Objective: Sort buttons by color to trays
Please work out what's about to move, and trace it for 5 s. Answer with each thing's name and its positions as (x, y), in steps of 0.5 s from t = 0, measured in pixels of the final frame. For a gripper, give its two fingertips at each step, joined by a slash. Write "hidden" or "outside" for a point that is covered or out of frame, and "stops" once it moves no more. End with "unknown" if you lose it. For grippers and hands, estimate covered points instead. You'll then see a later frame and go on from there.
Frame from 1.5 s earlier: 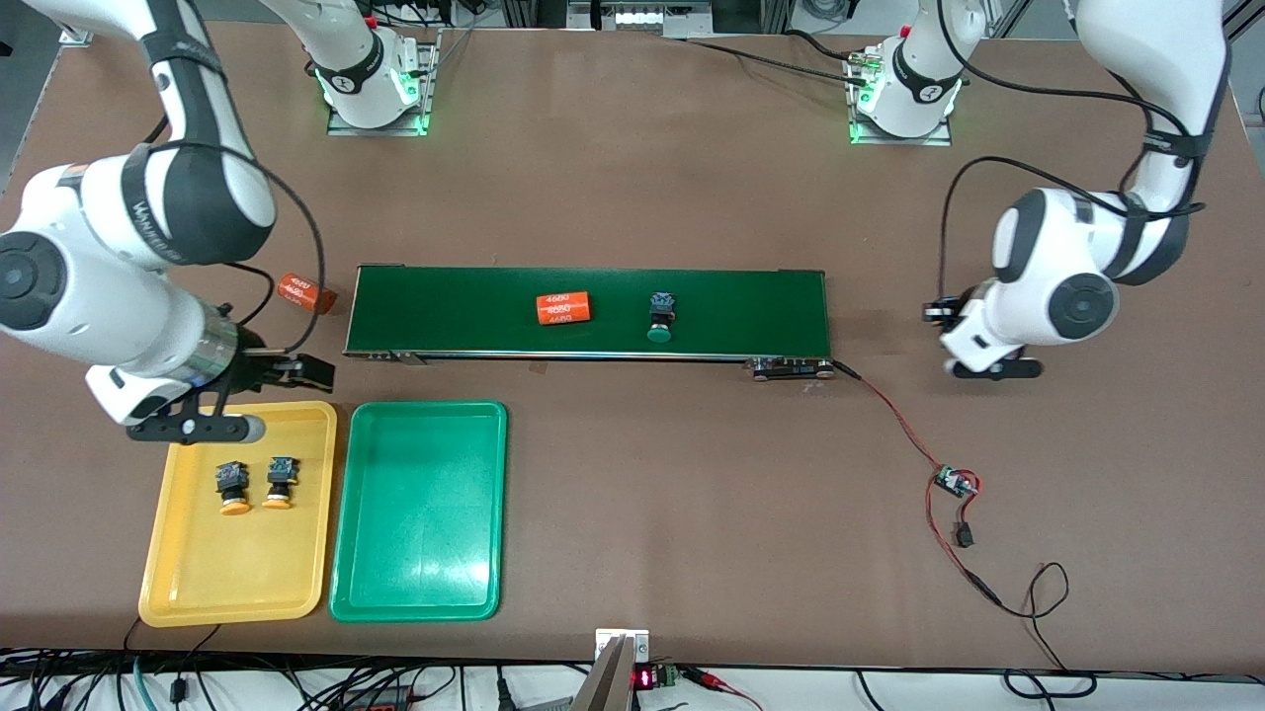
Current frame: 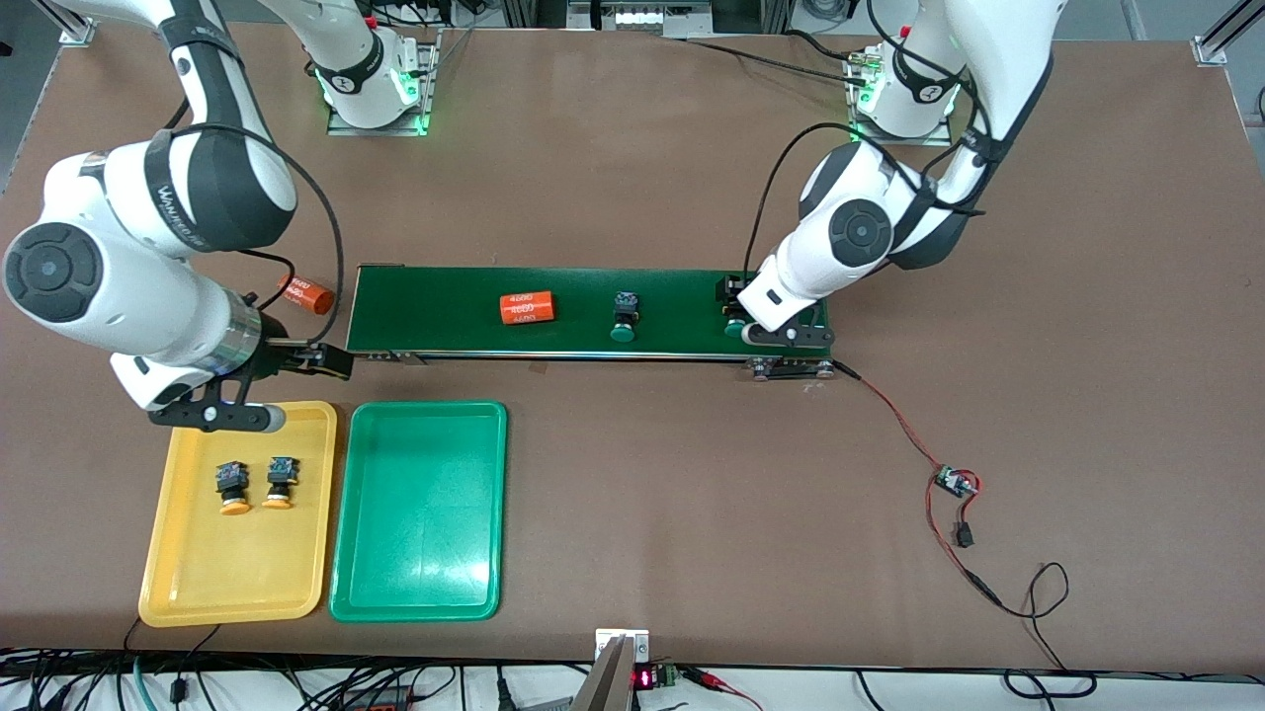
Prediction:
green push button: (625, 316) (612, 316) (600, 316) (587, 316) (574, 316) (562, 316) (551, 316) (539, 316) (501, 358) (462, 402) (432, 433)
green push button: (735, 310) (724, 310) (712, 310) (700, 310) (687, 310) (674, 310) (663, 310) (652, 310) (640, 310) (628, 310) (616, 310)
orange cylinder: (526, 308) (514, 308) (502, 308) (491, 308) (477, 308) (465, 308) (453, 308) (440, 308) hidden hidden hidden
robot's left gripper: (727, 300)/(771, 303) (839, 300)/(903, 303) (963, 280)/(1035, 285) (1037, 264)/(1116, 271) (1044, 275)/(1125, 276) (1038, 270)/(1119, 271) stops
robot's right gripper: (276, 368)/(342, 373) (357, 335)/(422, 340) (449, 286)/(512, 292) (510, 269)/(567, 266) (534, 281)/(588, 276) (528, 299)/(581, 295) (529, 303)/(580, 300) (531, 310)/(554, 309) (506, 344)/(529, 344) (461, 405)/(485, 404) (410, 438)/(433, 435)

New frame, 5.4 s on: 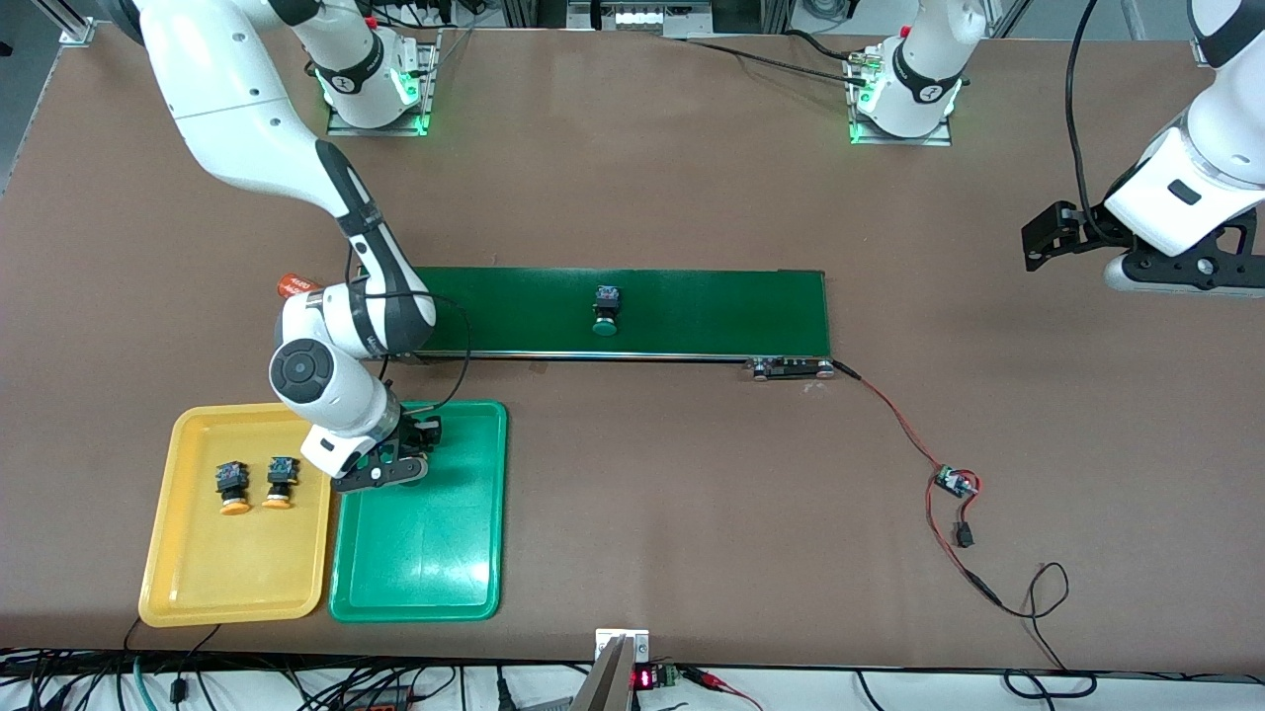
green push button: (607, 310) (593, 310) (582, 310) (570, 310) (557, 310) (548, 310) (539, 310) (528, 313) (489, 383) (460, 437) (456, 466)
orange cylinder: hidden hidden hidden (361, 306) (349, 305) (328, 322) (308, 339) (289, 355) stops
robot's right gripper: (403, 452)/(425, 447) (385, 462)/(423, 455) (398, 389)/(457, 386) (470, 317)/(527, 319) (510, 302)/(564, 306) (521, 294)/(574, 298) (520, 296)/(560, 298) (521, 309)/(544, 311) (467, 380)/(491, 379) (445, 433)/(469, 430) (448, 460)/(471, 458)

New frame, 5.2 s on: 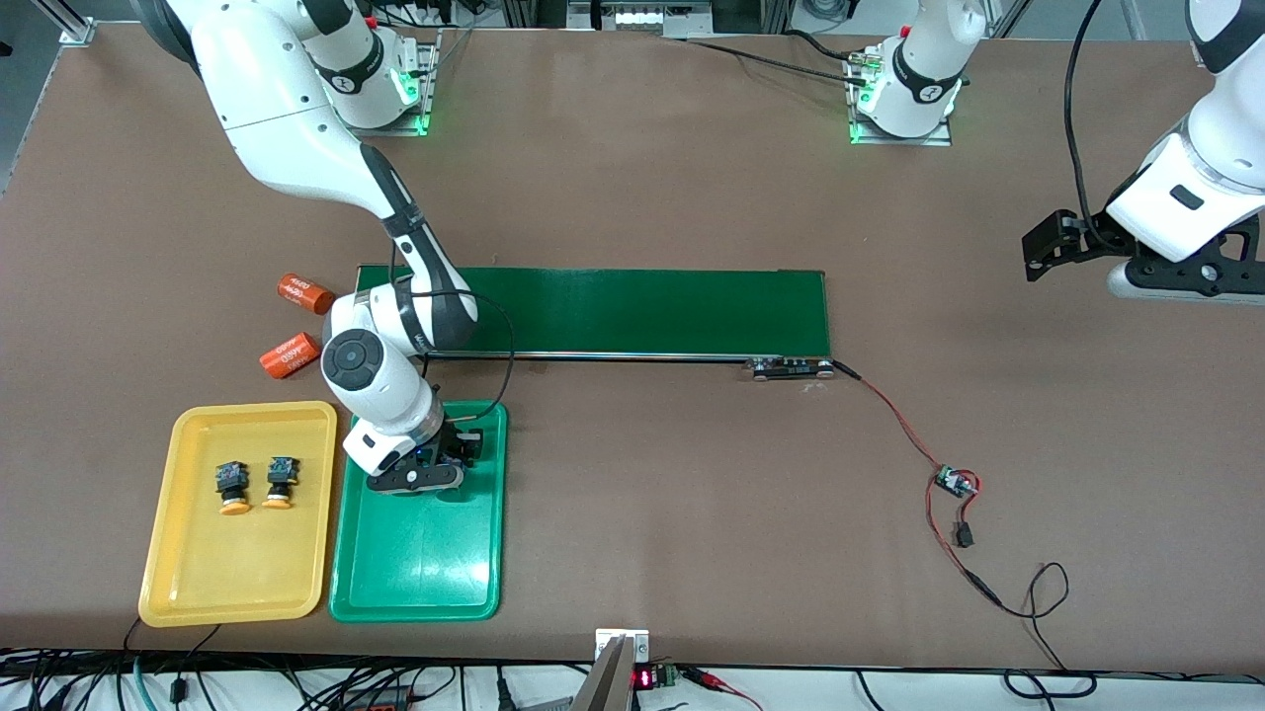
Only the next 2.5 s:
robot's right gripper: (442, 465)/(466, 463) (405, 456)/(463, 450) (295, 392)/(363, 396) (94, 324)/(165, 338) (26, 282)/(105, 290) (38, 248)/(118, 255)

